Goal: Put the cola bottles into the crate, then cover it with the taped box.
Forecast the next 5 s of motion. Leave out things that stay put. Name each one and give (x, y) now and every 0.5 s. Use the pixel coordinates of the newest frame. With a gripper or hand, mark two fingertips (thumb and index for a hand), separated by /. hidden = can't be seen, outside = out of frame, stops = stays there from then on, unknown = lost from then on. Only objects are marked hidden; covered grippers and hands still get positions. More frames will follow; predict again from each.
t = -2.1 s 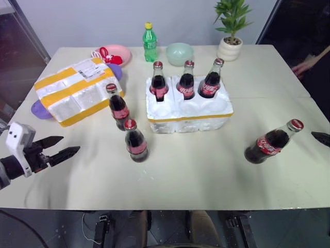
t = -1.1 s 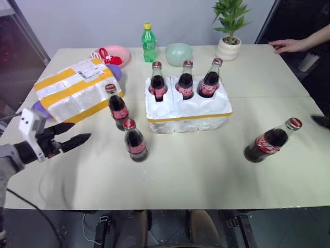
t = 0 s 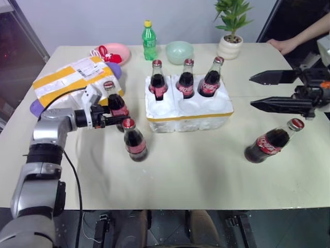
glass cola bottle: (117, 106) (161, 54) (187, 70) (192, 85) (191, 96) (185, 98) (190, 97) stops
glass cola bottle: (136, 141) (136, 141) (136, 141) (136, 141) (136, 141) (136, 141) (136, 141) (135, 139) (136, 122) (155, 88) (160, 99)
left gripper: (121, 107)/(131, 118) (168, 62)/(176, 72) (192, 75)/(199, 85) (190, 83)/(195, 99) (166, 77)/(168, 97) (131, 78)/(134, 100) (126, 116)/(133, 139) (135, 130)/(142, 149) (137, 117)/(143, 130) (155, 83)/(161, 96) (156, 93)/(160, 113)
right gripper: (249, 79)/(250, 103) (253, 84)/(250, 106) (263, 85)/(256, 106) (262, 83)/(254, 104) (257, 81)/(250, 102) (250, 84)/(246, 106) (248, 90)/(247, 113) (246, 93)/(246, 119) (248, 92)/(246, 116) (250, 92)/(245, 114) (267, 99)/(258, 119)
human hand: (282, 55)/(267, 41) (282, 54)/(267, 40) (285, 55)/(270, 41) (284, 55)/(269, 41) (279, 53)/(264, 40) (273, 52)/(259, 39) (281, 56)/(266, 43) stops

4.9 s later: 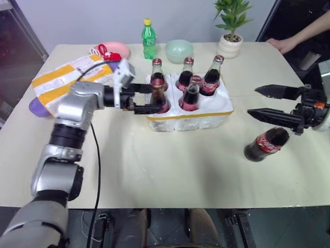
glass cola bottle: (271, 143) (271, 143) (270, 141) (264, 109) (258, 68) (233, 80) (226, 88) (219, 96) stops
white foam box with yellow tape: (79, 91) (79, 91) (79, 91) (79, 91) (79, 91) (79, 91) (79, 91) (79, 91) (79, 91) (77, 87) (81, 71)
left gripper: (155, 89)/(162, 108) (158, 110)/(153, 135) (169, 112)/(166, 139) (166, 107)/(166, 133) (164, 102)/(165, 127) (136, 105)/(142, 127) (92, 110)/(103, 129) (49, 116)/(64, 130) (46, 101)/(56, 114) (44, 101)/(48, 106) (44, 85)/(48, 90)
right gripper: (254, 90)/(247, 111) (317, 134)/(301, 151) (283, 144)/(263, 152) (267, 109)/(250, 116) (252, 71)/(236, 78) (242, 76)/(228, 86) (252, 77)/(239, 91) (262, 78)/(250, 96) (256, 88)/(254, 117) (268, 87)/(263, 116) (270, 95)/(265, 121)

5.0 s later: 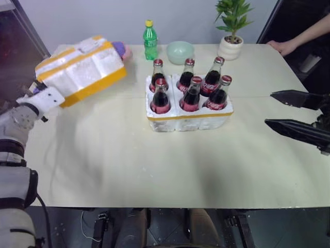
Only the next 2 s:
white foam box with yellow tape: (81, 71) (171, 42) (192, 54) (193, 74) (192, 81)
left gripper: (44, 85)/(48, 90) (105, 53)/(107, 60) (128, 60)/(130, 67) (139, 62)/(140, 70) (121, 84)/(127, 103)
right gripper: (270, 95)/(265, 121) (268, 96)/(262, 120) (268, 92)/(260, 114) (267, 89)/(258, 110) (267, 96)/(260, 119)

